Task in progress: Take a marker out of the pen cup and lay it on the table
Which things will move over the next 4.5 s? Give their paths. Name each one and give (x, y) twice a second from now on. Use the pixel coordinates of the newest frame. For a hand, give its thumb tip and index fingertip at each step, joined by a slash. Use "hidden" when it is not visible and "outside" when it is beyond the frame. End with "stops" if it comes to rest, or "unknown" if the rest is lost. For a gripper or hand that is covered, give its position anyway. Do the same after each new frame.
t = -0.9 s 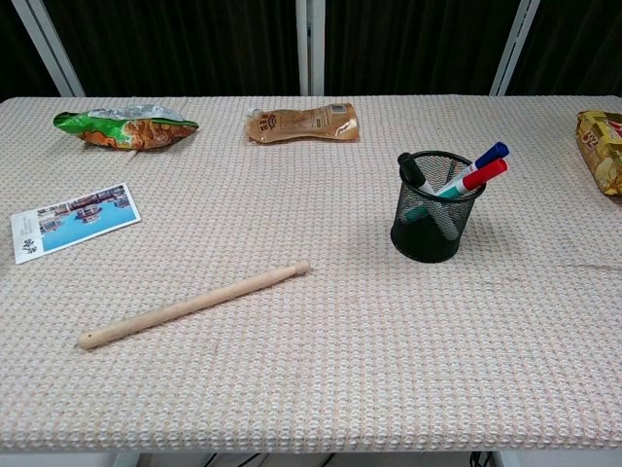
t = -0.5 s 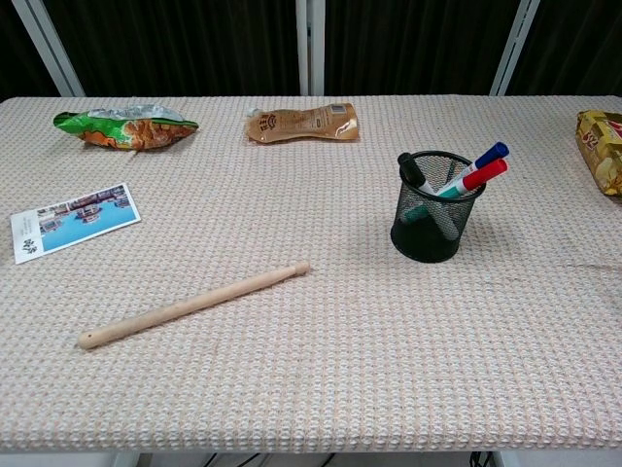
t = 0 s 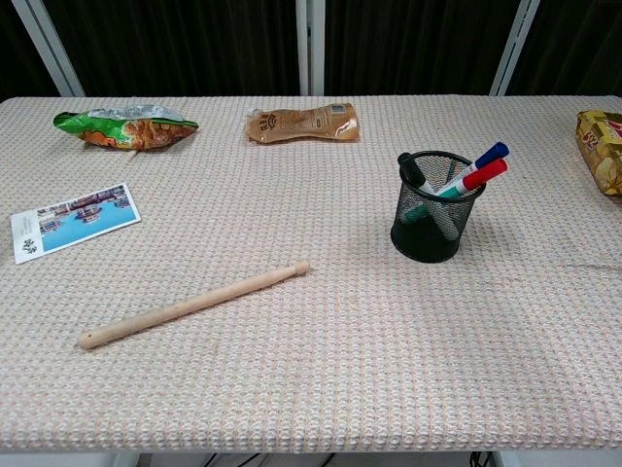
black-capped white marker: (429, 197) (429, 197) (429, 197) (429, 197) (428, 197) (426, 197) (415, 183) (428, 96) (601, 85) (567, 208)
blue-capped marker: (459, 181) (459, 181) (459, 181) (459, 181) (459, 181) (457, 179) (454, 173) (453, 194) stops
five-fingered robot hand: outside (483, 163)/(440, 57) (414, 176)/(391, 125) (411, 180)/(398, 152) (413, 175)/(403, 163) (408, 174)/(401, 164) (403, 161)/(395, 152) (450, 52)/(440, 41) (620, 56)/(620, 39) (616, 179)/(591, 89)

